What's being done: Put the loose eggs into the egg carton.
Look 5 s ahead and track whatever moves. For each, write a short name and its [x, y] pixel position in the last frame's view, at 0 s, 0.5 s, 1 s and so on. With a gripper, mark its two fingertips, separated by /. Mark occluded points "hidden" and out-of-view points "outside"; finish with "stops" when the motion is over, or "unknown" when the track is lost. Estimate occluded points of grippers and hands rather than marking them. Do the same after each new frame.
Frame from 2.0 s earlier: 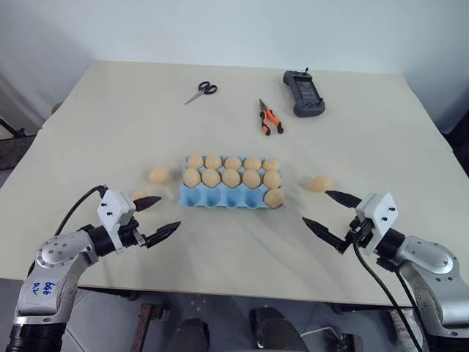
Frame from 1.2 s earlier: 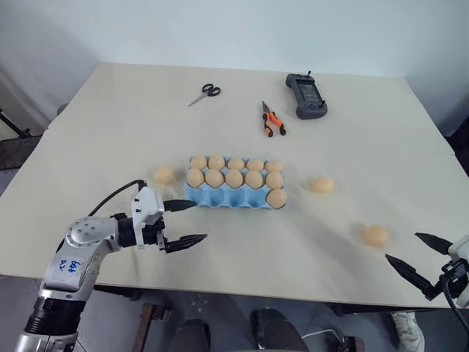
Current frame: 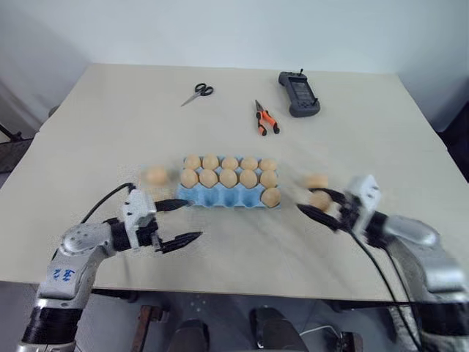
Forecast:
brown egg: [320, 200] [268, 196] [259, 197] [260, 197] [262, 197] [261, 197] [255, 195] hidden [261, 197] stops
brown egg: [317, 182] [326, 185] [328, 186] [329, 185] [329, 185] [319, 183] [267, 173] [239, 192] stops
brown egg: [156, 176] [164, 173] [166, 172] [166, 172] [168, 172] [167, 172] [161, 172] [167, 172] stops
left gripper: [190, 202]/[203, 232] [173, 200]/[189, 227] [171, 195]/[189, 222] [185, 194]/[201, 222] [196, 197]/[211, 226] [196, 201]/[211, 230] [160, 203]/[180, 227] [151, 205]/[173, 226] [125, 215]/[152, 233] [132, 206]/[160, 220] [152, 190]/[178, 199]
right gripper: [309, 189]/[297, 205] [257, 175]/[243, 199] [317, 178]/[294, 200] [347, 183]/[320, 201] [336, 178]/[312, 193] [314, 173]/[295, 187] [256, 164]/[244, 180] [241, 176]/[228, 200] [290, 189]/[276, 221] [296, 196]/[286, 232] [293, 200]/[282, 236]

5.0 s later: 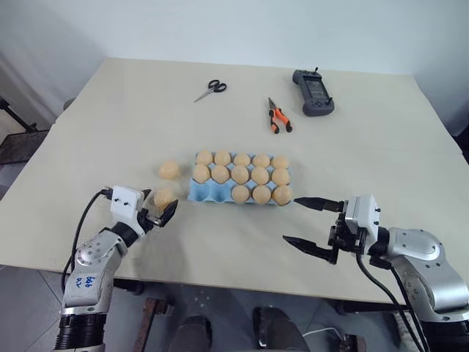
brown egg: [164, 198] [189, 189] [219, 178] [221, 189] stops
brown egg: [169, 170] hidden hidden [172, 169] [172, 169] [172, 169] [166, 168] [168, 167] [172, 167] [185, 176] [198, 184]
left gripper: [152, 190]/[178, 199] [180, 186]/[198, 194] [210, 177]/[226, 186] [210, 177]/[226, 199] [111, 199]/[140, 211] [133, 177]/[161, 190] [157, 152]/[180, 162] [161, 160]/[180, 166] [156, 161]/[174, 171] [154, 170]/[170, 186] [152, 178]/[166, 200]
right gripper: [293, 200]/[282, 236] [294, 201]/[282, 236] [295, 202]/[281, 236] [294, 200]/[278, 234] [287, 197]/[275, 233] [288, 194]/[276, 230] [287, 191]/[274, 227] [284, 186]/[269, 221] [290, 187]/[274, 221] [299, 186]/[281, 220] [308, 186]/[289, 219]

